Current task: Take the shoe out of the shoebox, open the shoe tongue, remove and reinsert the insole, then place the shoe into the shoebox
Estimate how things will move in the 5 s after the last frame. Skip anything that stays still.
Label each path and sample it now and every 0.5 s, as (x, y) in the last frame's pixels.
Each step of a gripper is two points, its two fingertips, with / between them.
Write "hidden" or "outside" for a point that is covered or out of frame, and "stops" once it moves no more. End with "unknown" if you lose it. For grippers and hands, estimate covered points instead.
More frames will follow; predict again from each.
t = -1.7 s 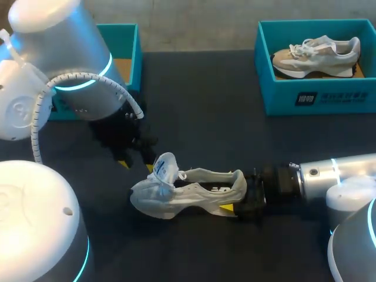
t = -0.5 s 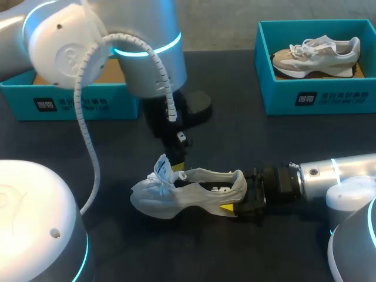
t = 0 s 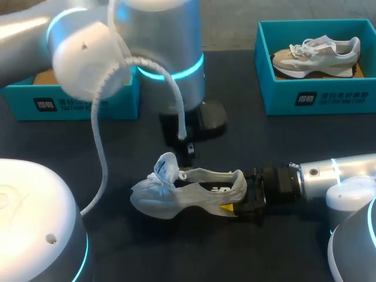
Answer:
robot's left gripper: (185, 168)/(186, 168) (193, 169)/(193, 170) (195, 171)/(195, 171) (204, 182)/(204, 182) (209, 183)/(208, 183) (211, 191)/(211, 192) (201, 198)/(201, 198) (194, 205)/(194, 205) (196, 200)/(194, 209) (197, 193)/(195, 202) (196, 193)/(195, 202)

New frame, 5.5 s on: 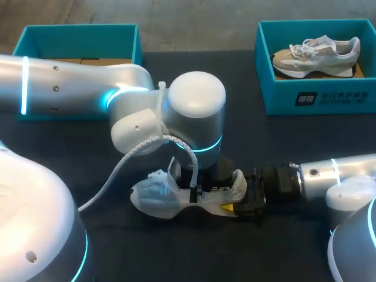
robot's left gripper: (195, 193)/(195, 195) (196, 190)/(196, 190) (191, 184)/(190, 185) (192, 183)/(192, 184) (192, 179)/(192, 180) (190, 176)/(190, 181) (196, 171)/(194, 180) (206, 174)/(204, 183) (214, 175)/(214, 176) (212, 172)/(212, 174) (210, 168)/(208, 184)

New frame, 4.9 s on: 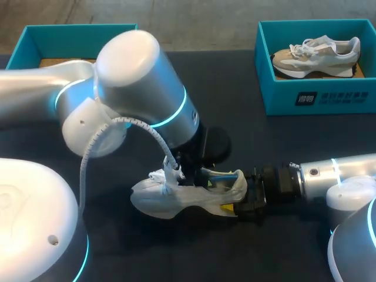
blue and black insole: (190, 184) (190, 184) (190, 184) (190, 184) (190, 184) (190, 184) (191, 184) (192, 182) (195, 179) (199, 179) (200, 179)
robot's left gripper: (210, 168)/(208, 184) (211, 171)/(210, 189) (212, 170)/(212, 187) (213, 173)/(213, 184) (215, 178)/(215, 179) (213, 174)/(213, 185) (214, 178)/(214, 186) (218, 178)/(218, 180) (217, 170)/(217, 172) (226, 173)/(226, 175) (223, 172)/(225, 184)

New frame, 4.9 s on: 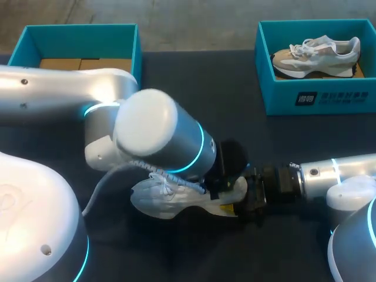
blue and black insole: (200, 179) (200, 179) (200, 179) (200, 179) (201, 178) (203, 176) (210, 172) (215, 165) (218, 154) (214, 147) (209, 145)
robot's left gripper: (224, 171)/(226, 183) (219, 171)/(221, 182) (218, 172)/(221, 183) (218, 173)/(222, 184) (222, 173)/(224, 180) (227, 175)/(227, 177) (235, 170)/(236, 172) (237, 159)/(238, 160) (239, 145)/(239, 147) (230, 135)/(229, 137) (226, 135)/(226, 136)

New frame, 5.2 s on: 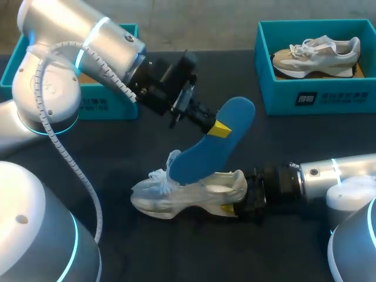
blue and black insole: (211, 143) (214, 130) (215, 120) (209, 116) (191, 109) (174, 100) (172, 96) stops
robot's left gripper: (228, 132)/(228, 133) (230, 104)/(230, 105) (225, 106)/(225, 108) (221, 93)/(221, 94) (189, 84)/(188, 85) (176, 76)/(175, 77) (175, 70)/(174, 71) stops
robot's right gripper: (220, 206)/(220, 184) (220, 206)/(220, 184) (220, 206)/(220, 184) (220, 206)/(220, 184) (220, 206)/(220, 184) (220, 206)/(220, 184) (220, 206)/(220, 184) (220, 207)/(220, 183) (226, 209)/(225, 181) (232, 206)/(231, 178) (234, 199)/(234, 172)

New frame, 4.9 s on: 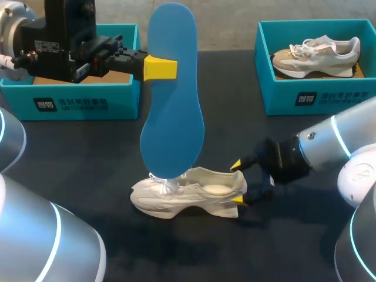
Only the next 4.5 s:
robot's right gripper: (234, 201)/(233, 173) (232, 199)/(234, 171) (226, 196)/(231, 171) (222, 197)/(230, 172) (218, 201)/(226, 175) (214, 197)/(220, 170) (208, 184)/(213, 157) (203, 188)/(208, 161) (206, 191)/(210, 171) (207, 187)/(208, 181)

